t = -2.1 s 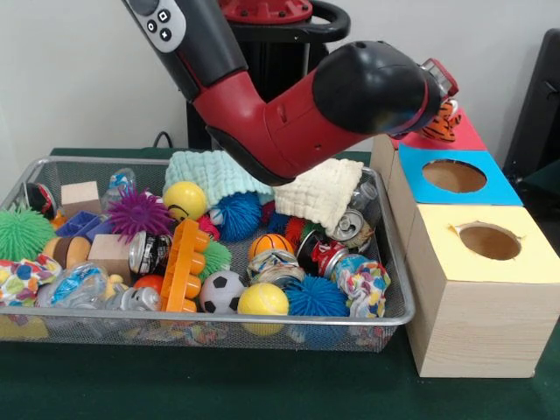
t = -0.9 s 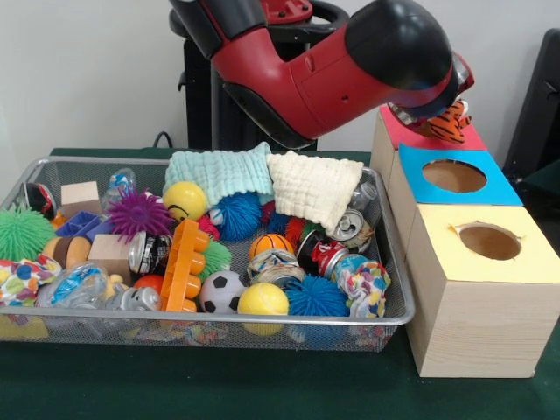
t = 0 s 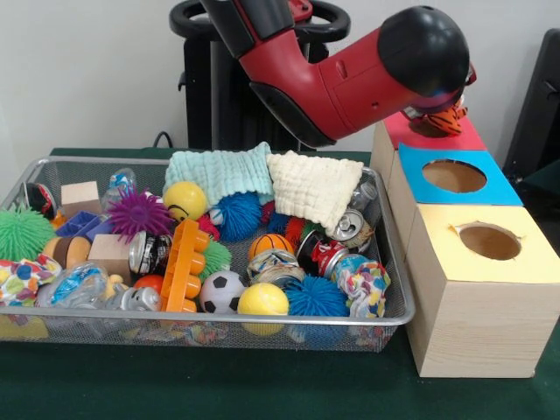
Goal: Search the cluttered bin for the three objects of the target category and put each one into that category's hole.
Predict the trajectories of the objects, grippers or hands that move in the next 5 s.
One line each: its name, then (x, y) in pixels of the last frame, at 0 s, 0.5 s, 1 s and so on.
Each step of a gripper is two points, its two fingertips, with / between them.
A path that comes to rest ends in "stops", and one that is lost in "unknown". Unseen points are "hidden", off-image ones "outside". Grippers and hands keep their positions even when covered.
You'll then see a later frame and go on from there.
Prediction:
orange striped plush tiger: (444, 115) (434, 105) (427, 103) (428, 103) (430, 102) (431, 102) (433, 109) (433, 117) hidden hidden hidden
gripper: (440, 99)/(440, 99) (428, 87)/(428, 87) (421, 87)/(421, 87) (422, 87)/(422, 87) (425, 85)/(425, 85) (425, 85)/(425, 85) (428, 92)/(428, 92) (430, 97)/(430, 97) (442, 89)/(418, 106) (442, 89)/(418, 106) (418, 100)/(395, 115)

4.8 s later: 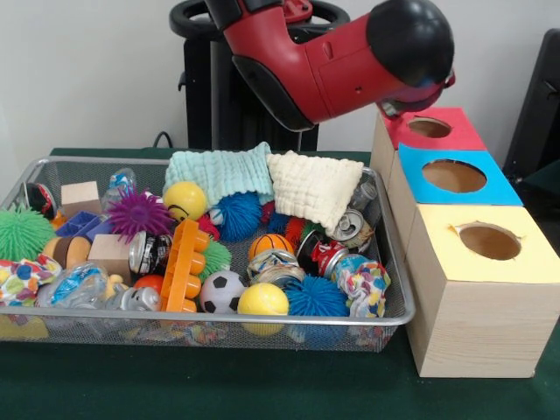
gripper: (432, 92)/(409, 108) (417, 102)/(394, 116) (418, 114)/(394, 118) (417, 118)/(393, 120) (417, 119)/(392, 120) (416, 120)/(389, 121) (416, 118)/(388, 121) (415, 116)/(388, 121) (413, 114)/(386, 122) (409, 128)/(381, 139) (405, 164)/(374, 179)

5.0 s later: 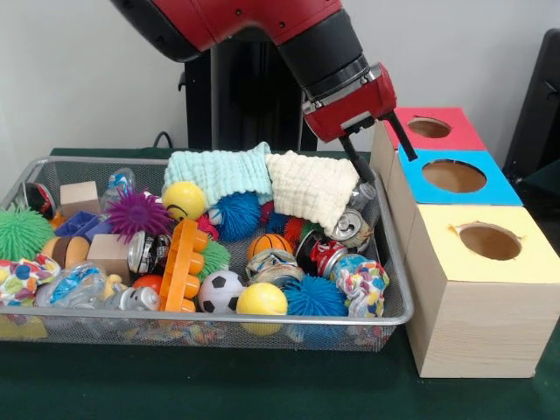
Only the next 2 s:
gripper: (405, 164)/(374, 179) (417, 178)/(385, 193) (430, 189)/(401, 202) (417, 185)/(388, 199) (397, 187)/(365, 201)

